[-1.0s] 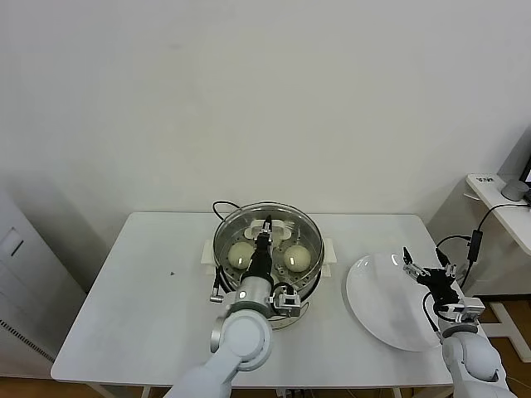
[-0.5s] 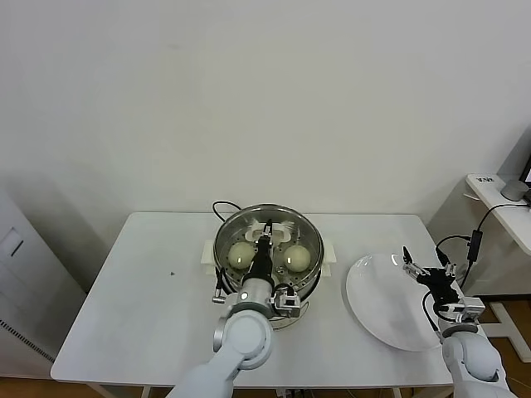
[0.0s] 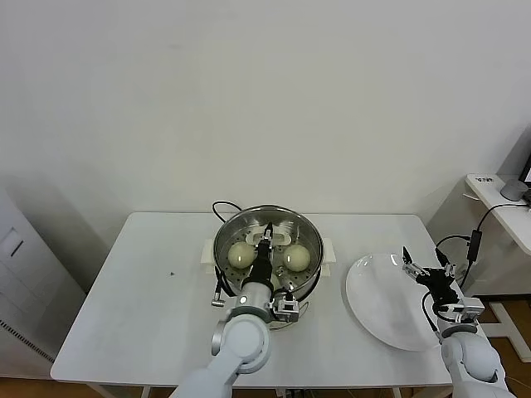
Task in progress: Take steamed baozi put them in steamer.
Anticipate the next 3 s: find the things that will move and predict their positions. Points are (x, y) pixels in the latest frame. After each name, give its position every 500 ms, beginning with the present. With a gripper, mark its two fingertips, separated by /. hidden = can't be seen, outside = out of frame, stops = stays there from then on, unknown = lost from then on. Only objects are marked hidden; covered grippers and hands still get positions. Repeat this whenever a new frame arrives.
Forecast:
robot's left gripper: (267, 224)/(267, 226) (264, 227)/(264, 230) (256, 226)/(264, 245) (182, 195)/(217, 214) (132, 227)/(165, 231) (128, 253)/(159, 254) (129, 258)/(160, 259)
robot's right gripper: (440, 251)/(409, 248) (441, 251)/(410, 248) (439, 250)/(408, 247) (431, 251)/(400, 250) (429, 254)/(399, 253) (427, 259)/(397, 258) (424, 260)/(393, 259)

